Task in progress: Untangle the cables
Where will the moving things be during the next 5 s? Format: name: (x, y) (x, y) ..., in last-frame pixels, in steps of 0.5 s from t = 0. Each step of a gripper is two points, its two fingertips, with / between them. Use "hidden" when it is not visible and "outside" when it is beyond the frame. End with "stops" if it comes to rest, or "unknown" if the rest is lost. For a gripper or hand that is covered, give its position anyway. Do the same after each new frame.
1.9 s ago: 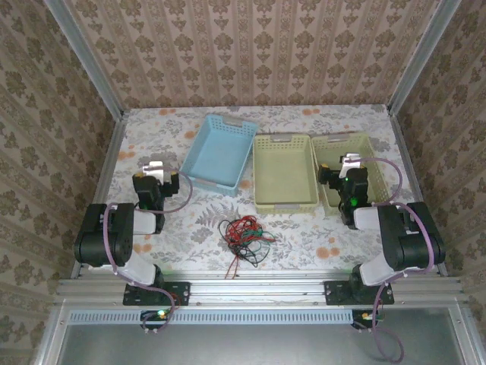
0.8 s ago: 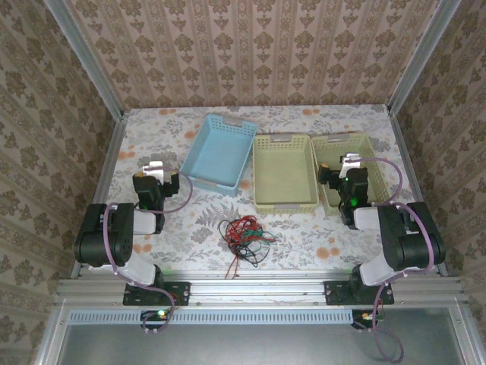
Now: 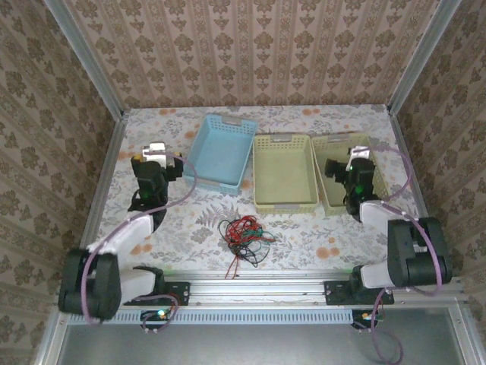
yellow-green plastic basket: (285, 173) (285, 173) (285, 173) (283, 168) (280, 158) (276, 148) stops
red cable: (244, 229) (244, 229) (244, 229) (244, 229) (245, 229) (246, 229) (246, 229) (246, 229) (256, 213) (266, 197) (269, 198)
red cable: (241, 233) (241, 233) (241, 233) (242, 233) (242, 233) (243, 233) (243, 233) (243, 233) (253, 217) (262, 202) (264, 203)
red cable: (245, 245) (245, 245) (245, 245) (245, 245) (245, 245) (245, 245) (245, 245) (245, 245) (253, 229) (261, 212) (264, 214)
red cable: (243, 227) (243, 227) (243, 227) (243, 227) (244, 227) (245, 227) (245, 227) (245, 227) (254, 211) (263, 195) (266, 196)
green cable: (257, 236) (257, 236) (257, 236) (258, 236) (258, 236) (258, 236) (258, 236) (258, 236) (267, 222) (276, 208) (280, 210)
green cable: (250, 243) (250, 243) (250, 243) (250, 244) (250, 244) (251, 244) (251, 244) (251, 244) (258, 228) (266, 213) (267, 215)
black cable: (243, 245) (243, 245) (243, 245) (243, 245) (244, 246) (245, 246) (245, 246) (245, 246) (254, 232) (264, 218) (265, 220)
robot's left gripper: (143, 156)/(173, 154) (205, 191)/(231, 195) (227, 201)/(250, 213) (229, 216)/(251, 229) (236, 205)/(258, 216) (244, 190)/(268, 199) (208, 182)/(236, 182) (200, 191)/(228, 192) (223, 199)/(247, 207) (241, 201)/(263, 213) (254, 205)/(262, 210)
robot's right gripper: (334, 160)/(361, 164) (273, 185)/(298, 176) (283, 210)/(309, 200) (285, 229)/(310, 222) (274, 190)/(298, 188) (275, 190)/(299, 188) (254, 228)/(268, 216) (260, 228)/(261, 227) (271, 198)/(271, 198) (278, 189)/(279, 189) (284, 192)/(284, 192)

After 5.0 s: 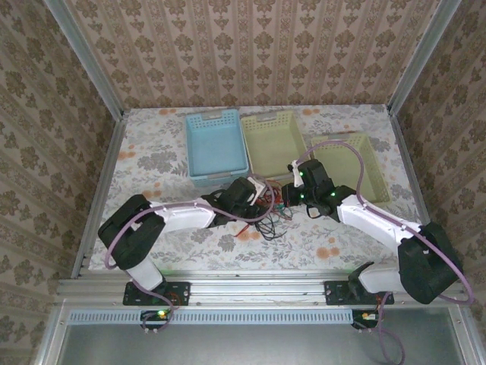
red cable: (269, 198) (272, 202) (272, 202) (275, 200) (299, 144) (357, 129) (344, 185) stops
robot's right gripper: (283, 191)/(284, 191) (280, 194)/(288, 193) (280, 196)/(290, 195) (289, 197)/(289, 197) (315, 145)/(316, 145) (372, 130)/(373, 131) (350, 178)/(357, 184) (328, 172)/(341, 178) (275, 210)/(286, 207) (289, 201)/(300, 200) (288, 206)/(299, 205)

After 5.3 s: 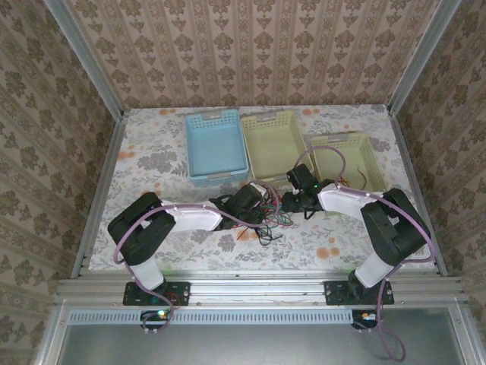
red cable: (270, 207) (272, 205) (285, 195) (317, 176) (353, 158) (358, 160) (359, 166) (366, 170) (372, 173) (352, 178) (352, 185)
robot's right gripper: (287, 205)/(298, 204) (296, 202)/(297, 202) (308, 184)/(309, 184) (362, 156)/(363, 157) (382, 150)/(382, 151) (399, 155)/(400, 155) (397, 164)/(398, 165) (403, 172)/(404, 173) (411, 175)/(411, 175) (367, 178)/(370, 181) (370, 179)/(379, 190)

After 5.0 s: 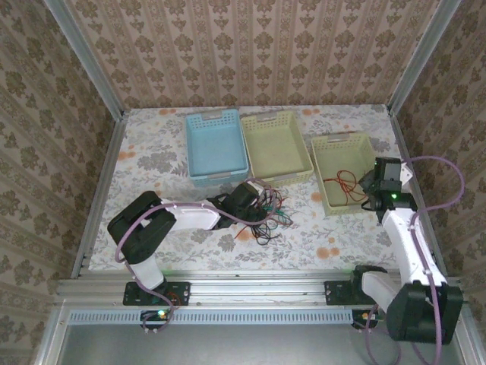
red cable: (267, 220) (267, 220) (267, 220) (267, 220) (272, 216) (301, 188) (338, 152) (346, 151) (350, 163) (347, 175) (348, 175)
green cable: (279, 215) (280, 215) (280, 215) (280, 215) (281, 210) (294, 196) (312, 188) stops
robot's left gripper: (245, 204)/(261, 213) (246, 205)/(263, 215) (246, 205)/(263, 215) (246, 205)/(263, 215) (247, 205)/(263, 215) (246, 205)/(263, 215) (246, 205)/(263, 215) (247, 205)/(263, 215) (247, 205)/(264, 215) (251, 203)/(268, 213) (256, 193)/(276, 206)
robot's right gripper: (369, 179)/(379, 190) (293, 189)/(305, 188) (276, 213)/(286, 210) (276, 222)/(287, 219) (281, 220)/(281, 220) (310, 174)/(311, 174) (355, 141)/(356, 142) (350, 138)/(351, 138) (344, 160)/(355, 166) (316, 172)/(327, 177) (312, 172)/(314, 173)

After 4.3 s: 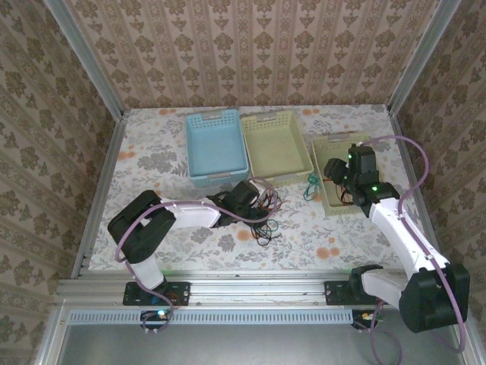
red cable: (268, 201) (268, 201) (268, 201) (267, 202) (266, 202) (266, 202) (266, 202) (271, 194) (279, 184) (294, 168) (333, 148)
green cable: (266, 222) (270, 223) (275, 225) stops
black cable: (263, 217) (265, 218) (268, 218) (267, 218) (266, 218) (266, 217) (266, 217) (268, 218) (271, 218) stops
robot's left gripper: (247, 205)/(264, 215) (261, 196)/(280, 208) (239, 186)/(261, 195) (237, 194)/(252, 199) (234, 203)/(240, 205) (233, 205)/(242, 208) (234, 205)/(244, 208) (237, 203)/(247, 206) (251, 201)/(261, 206) stops
robot's right gripper: (330, 166)/(343, 172) (310, 171)/(318, 175) (309, 175)/(309, 175) (269, 198)/(276, 196) (260, 197)/(266, 196) (262, 200)/(268, 199) (261, 201)/(267, 200) (263, 203)/(264, 202) (270, 188)/(271, 188) (301, 155)/(301, 155) (362, 131)/(362, 131)

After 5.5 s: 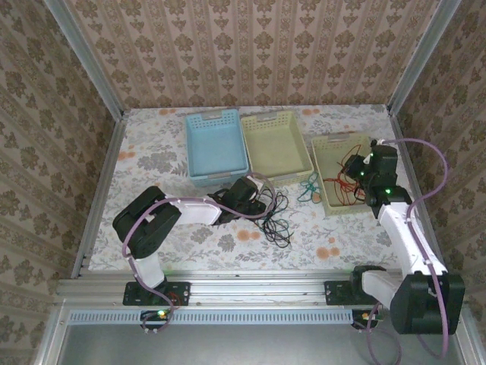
green cable: (276, 225) (276, 225) (276, 225) (280, 218) (289, 207) (296, 202) (283, 222) stops
black cable: (273, 218) (273, 218) (273, 218) (279, 212) (288, 201) (290, 194) (280, 215) (281, 216) (282, 217) (278, 217) (276, 216)
robot's left gripper: (251, 202)/(261, 207) (250, 203)/(260, 209) (249, 202)/(261, 208) (248, 200)/(260, 206) (248, 203)/(260, 208) (247, 205)/(259, 211) (251, 201)/(268, 213) (254, 200)/(272, 213) (258, 201)/(277, 214) (253, 203)/(269, 213) (253, 204)/(265, 211)
robot's right gripper: (351, 159)/(351, 160) (328, 172)/(340, 178) (270, 216)/(279, 210) (271, 219)/(271, 219) (298, 176)/(298, 176) (297, 164)/(297, 164) (267, 195)/(272, 195) (288, 189)/(300, 188) (290, 201)/(305, 202) (297, 190)/(314, 190) (296, 220)/(308, 221)

